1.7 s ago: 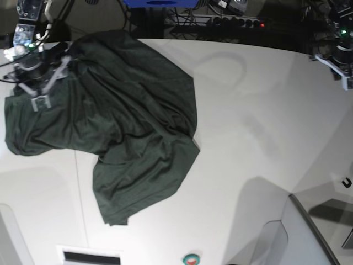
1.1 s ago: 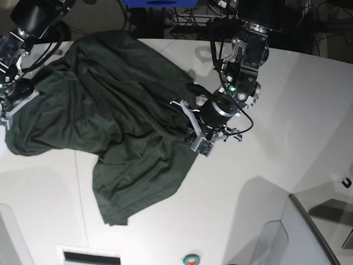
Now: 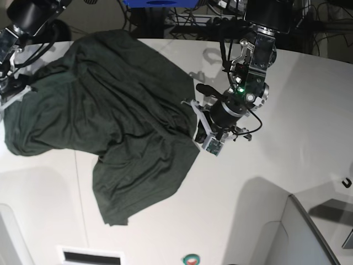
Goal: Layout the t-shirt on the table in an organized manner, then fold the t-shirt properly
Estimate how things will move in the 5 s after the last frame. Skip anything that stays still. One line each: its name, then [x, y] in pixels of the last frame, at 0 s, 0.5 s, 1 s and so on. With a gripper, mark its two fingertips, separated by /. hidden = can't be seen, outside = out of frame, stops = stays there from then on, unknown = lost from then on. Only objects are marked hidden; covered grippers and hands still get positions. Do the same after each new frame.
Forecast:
robot's left gripper: [199, 140]/[199, 140] [201, 137]/[201, 137] [201, 137]/[201, 137] [199, 142]/[199, 142] [199, 140]/[199, 140] [208, 134]/[208, 134] [319, 112]/[319, 112] [338, 87]/[338, 87] [333, 86]/[333, 86] [333, 85]/[333, 85] [332, 83]/[332, 83]
robot's right gripper: [23, 98]/[11, 95] [26, 104]/[14, 100] [28, 100]/[27, 100] [19, 86]/[19, 86] outside outside [8, 89]/outside [101, 81]/[90, 92] [102, 79]/[92, 89] [108, 80]/[97, 89] [104, 83]/[101, 84]

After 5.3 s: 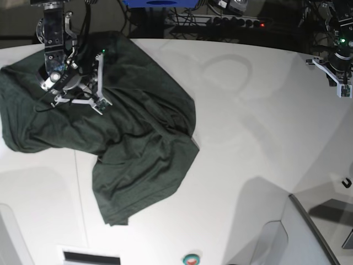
dark green t-shirt: [106, 118] [106, 118] [106, 118] [104, 119] [98, 119] [101, 121] [105, 123] [113, 126] [130, 127] [139, 127] [139, 127]
robot's left gripper: [332, 83]/[332, 83] [332, 84]/[332, 84] [333, 84]/[333, 84] [333, 84]/[333, 84] [313, 96]/[313, 96] [122, 125]/[122, 125] [135, 131]/[135, 131] [180, 146]/[180, 146] [204, 143]/[204, 143] [311, 134]/[311, 134] [352, 82]/[352, 82]
robot's right gripper: [102, 84]/[100, 86] [101, 85]/[94, 91] [102, 79]/[101, 80] [96, 81]/[95, 82] [87, 77]/[86, 78] [90, 72]/[89, 73] [91, 70]/[90, 71] [73, 70]/[72, 70] [60, 67]/[60, 68] [96, 70]/[83, 83] [177, 60]/[170, 76]

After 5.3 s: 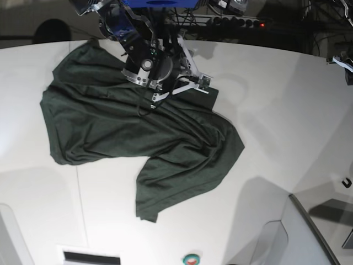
dark green t-shirt: [139, 127] [139, 127] [139, 127] [140, 130] [142, 134] [142, 137] [141, 139] [140, 139] [136, 139] [121, 140] [120, 140]
robot's left gripper: [349, 82]/[349, 82] [347, 81]/[347, 81] [344, 76]/[344, 76] [345, 78]/[345, 78] [345, 79]/[345, 79] [338, 82]/[338, 82] [335, 82]/[335, 82] [298, 91]/[298, 91] [310, 88]/[310, 88] stops
robot's right gripper: [193, 65]/[188, 77] [198, 74]/[189, 89] [191, 78]/[189, 80] [163, 72]/[163, 72] [84, 129]/[84, 129] [86, 232]/[86, 232] [36, 183]/[11, 185] [51, 106]/[30, 105] [36, 114]/[34, 114] [16, 139]/[12, 139] [75, 108]/[59, 117]

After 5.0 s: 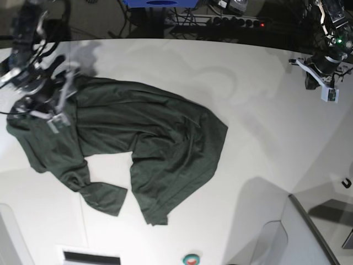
dark green t-shirt: [120, 140] [120, 140] [120, 140] [114, 132] [114, 132] [114, 131] [109, 138] [104, 145] [104, 146] [104, 146] [108, 141]
robot's right gripper: [75, 108]/[59, 117] [143, 76]/[134, 89] [139, 86]/[138, 87] [121, 59]/[121, 60] [120, 113]/[112, 124] [148, 122]/[148, 122] [96, 161]/[96, 161] [162, 116]/[153, 128] [196, 99]/[181, 122] [183, 110]/[182, 111] [196, 115]/[196, 116]

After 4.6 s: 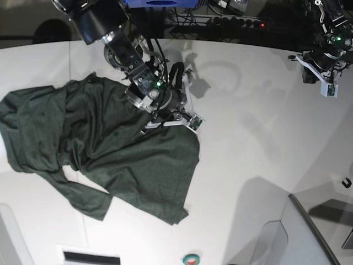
dark green t-shirt: [104, 146] [109, 140] [108, 140] [108, 140] [108, 140] [108, 140] [110, 138] [112, 136] [113, 135] [116, 136] [121, 134]
robot's left gripper: [309, 81]/[305, 81] [309, 81]/[306, 81] [309, 81]/[306, 81] [309, 81]/[306, 81] [308, 81]/[305, 81] [308, 81]/[305, 81] [309, 81]/[306, 81] [308, 83]/[305, 83] [250, 105]/[249, 105] [179, 111]/[178, 111] [214, 100]/[214, 100]
robot's right gripper: [186, 110]/[185, 110] [190, 130]/[190, 130] [169, 112]/[157, 127] [187, 101]/[176, 115] [187, 105]/[179, 116] [183, 110]/[174, 120] [188, 111]/[188, 111] [239, 101]/[236, 109] [75, 146]/[74, 146] [22, 117]/[22, 116] [4, 110]/[4, 110]

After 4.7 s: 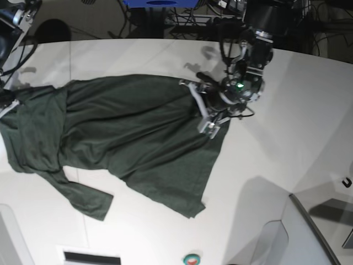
dark green t-shirt: [119, 137] [123, 133] [126, 128] [127, 126] [127, 126] [127, 126] [127, 126] [128, 125] [128, 125] [127, 118] [136, 142]
robot's left gripper: [196, 110]/[196, 110] [227, 106]/[227, 106] [249, 95]/[249, 95] [252, 67]/[232, 63] [239, 69]/[221, 69] [229, 79]/[217, 80] [223, 74]/[222, 74] [228, 73]/[227, 73] [229, 76]/[229, 76] [242, 85]/[242, 85] [230, 166]/[229, 166]
robot's right gripper: [8, 112]/[7, 112] [1, 106]/[1, 106] outside [8, 96]/outside [9, 90]/outside [13, 92]/[5, 82] [9, 98]/[4, 86] [12, 105]/[9, 93] [21, 94]/[20, 93] [6, 85]/[6, 85] [15, 163]/[14, 162]

